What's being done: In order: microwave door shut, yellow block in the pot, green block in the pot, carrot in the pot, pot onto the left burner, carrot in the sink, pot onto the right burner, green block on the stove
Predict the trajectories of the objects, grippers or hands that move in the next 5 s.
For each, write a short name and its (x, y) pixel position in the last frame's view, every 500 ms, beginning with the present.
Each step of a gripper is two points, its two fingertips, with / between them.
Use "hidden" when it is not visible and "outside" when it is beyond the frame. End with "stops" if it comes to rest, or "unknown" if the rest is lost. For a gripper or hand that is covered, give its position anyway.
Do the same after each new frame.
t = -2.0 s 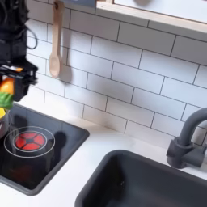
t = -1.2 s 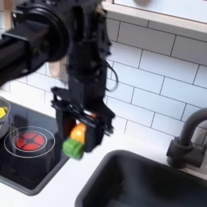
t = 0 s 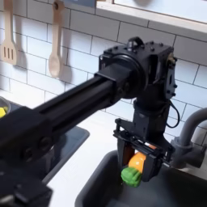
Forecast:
orange toy carrot: (137, 164) (138, 188) (138, 202) stops
gripper: (131, 162)/(149, 174) (124, 155)/(147, 170) (80, 132)/(104, 146) (26, 105)/(51, 117) outside/(16, 104) outside outside outside outside outside outside

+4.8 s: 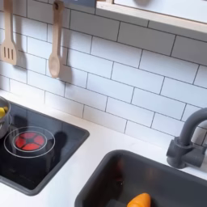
steel pot: (2, 117) (4, 124) (6, 131) (14, 139) (23, 147) (27, 149) (31, 151) stops
yellow block: (2, 112) (10, 119) (19, 126) (30, 135) (40, 144) (45, 145) (51, 147) stops
green block: hidden hidden (1, 128) (5, 134) (11, 143) (14, 145) (18, 147) (20, 148) (19, 148) (19, 148) (18, 149)
gripper: outside outside outside/(12, 133) (5, 131)/(28, 141) (24, 140)/(47, 150) (36, 143)/(60, 154) (37, 141)/(61, 151) (33, 133)/(57, 143) (11, 134)/(35, 144) (10, 136)/(33, 146) (11, 137)/(34, 148)

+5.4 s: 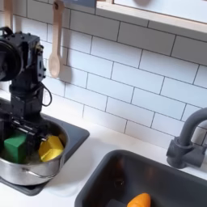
gripper: (13, 140)/(31, 148) (15, 143)/(27, 148) (18, 130)/(29, 135) (12, 109)/(24, 114) outside outside outside outside outside outside/(4, 118) (10, 104)/(33, 113)

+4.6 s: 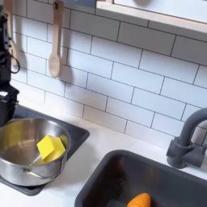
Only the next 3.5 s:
steel pot: (31, 152) (31, 152) (31, 152) (31, 152) (33, 150) (38, 146) (50, 137) (57, 128)
yellow block: (51, 149) (51, 149) (52, 149) (52, 149) (54, 148) (58, 145) (63, 135) (65, 125)
gripper: outside/(11, 115) (17, 105)/(39, 114) (22, 129)/(44, 140) (19, 145)/(41, 157) (21, 141)/(42, 151) (26, 133)/(47, 142) (36, 129)/(57, 138) (43, 123)/(64, 131)

